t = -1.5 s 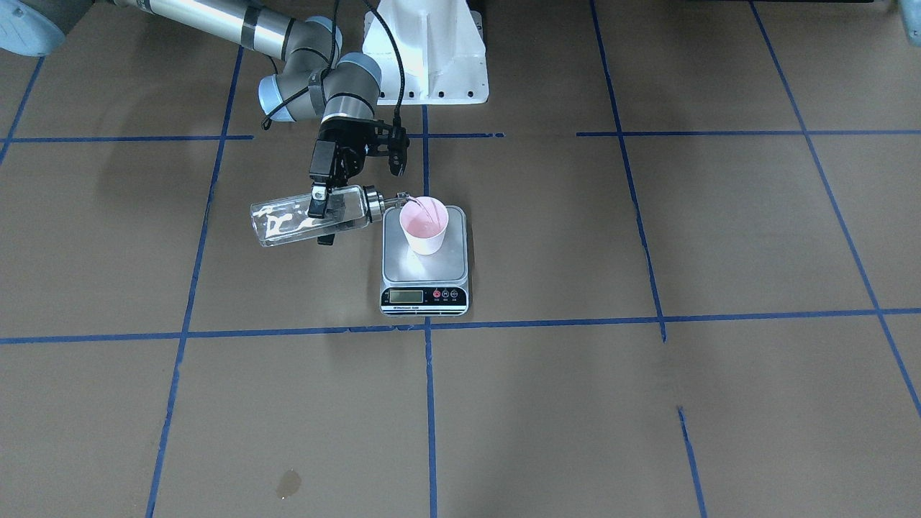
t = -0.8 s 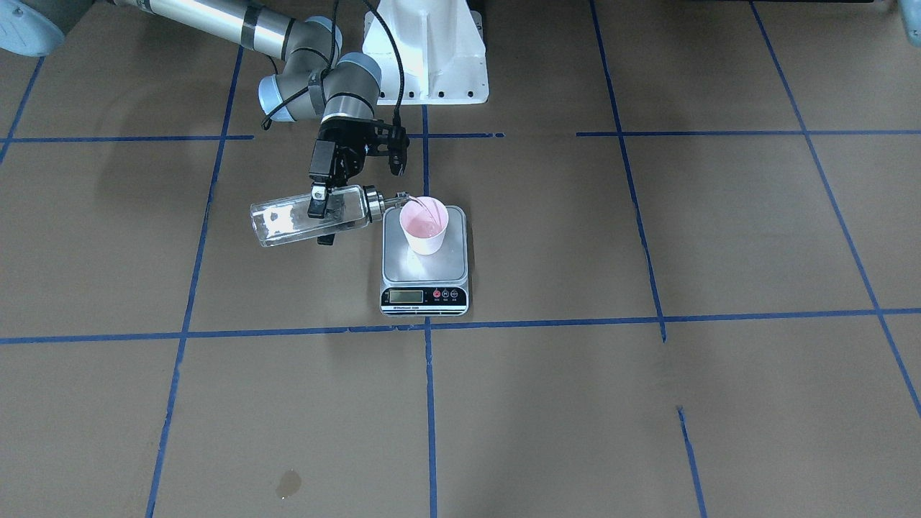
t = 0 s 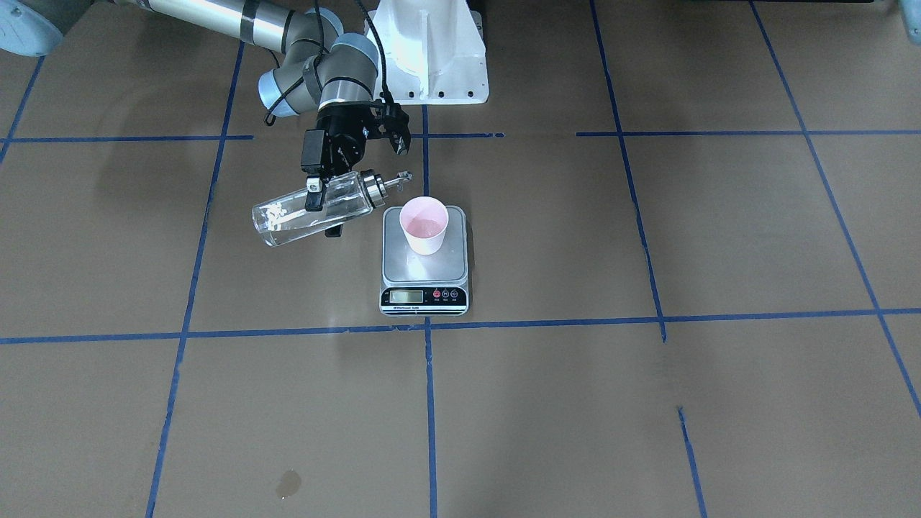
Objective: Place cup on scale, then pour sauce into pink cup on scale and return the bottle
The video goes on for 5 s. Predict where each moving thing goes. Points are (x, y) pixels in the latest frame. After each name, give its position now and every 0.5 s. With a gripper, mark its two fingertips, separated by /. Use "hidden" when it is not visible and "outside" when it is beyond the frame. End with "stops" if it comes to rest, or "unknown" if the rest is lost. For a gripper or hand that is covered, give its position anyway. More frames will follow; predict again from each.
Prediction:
clear glass bottle with metal spout: (321, 207) (313, 215) (305, 222) (282, 223) (245, 219) (210, 214) (190, 220) (177, 230) (166, 239) stops
robot's right gripper: (333, 234)/(317, 212) (340, 236)/(316, 217) (336, 243)/(305, 229) (301, 248)/(263, 240) (274, 244)/(231, 242) (245, 239)/(199, 240) (212, 236)/(168, 239) (195, 246)/(153, 249) (188, 259)/(147, 260) stops

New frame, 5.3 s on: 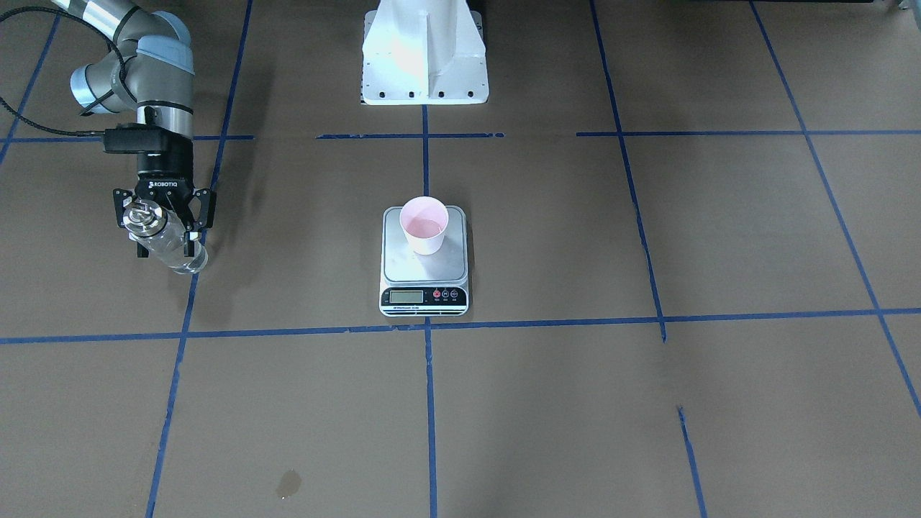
robot's right gripper: (188, 258)/(147, 258) (189, 257)/(148, 258) (190, 257)/(149, 258) (190, 257)/(149, 258) (195, 253)/(139, 254) (198, 249)/(139, 251) (200, 239)/(142, 241) (196, 218)/(137, 221) (194, 186)/(135, 192) (178, 161)/(115, 167) (160, 160)/(91, 164)

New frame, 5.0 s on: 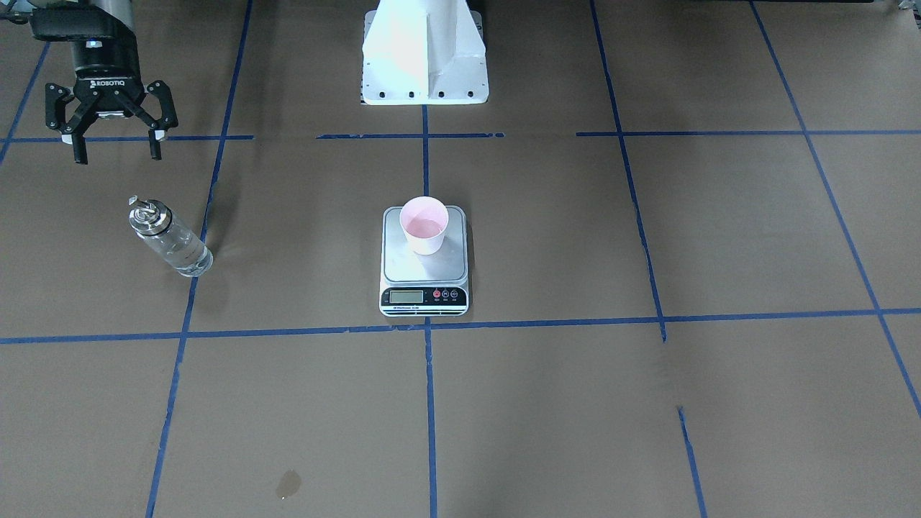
robot's right gripper: (157, 161)/(87, 165) (96, 179)/(19, 185) (5, 193)/outside outside outside outside outside outside outside outside outside

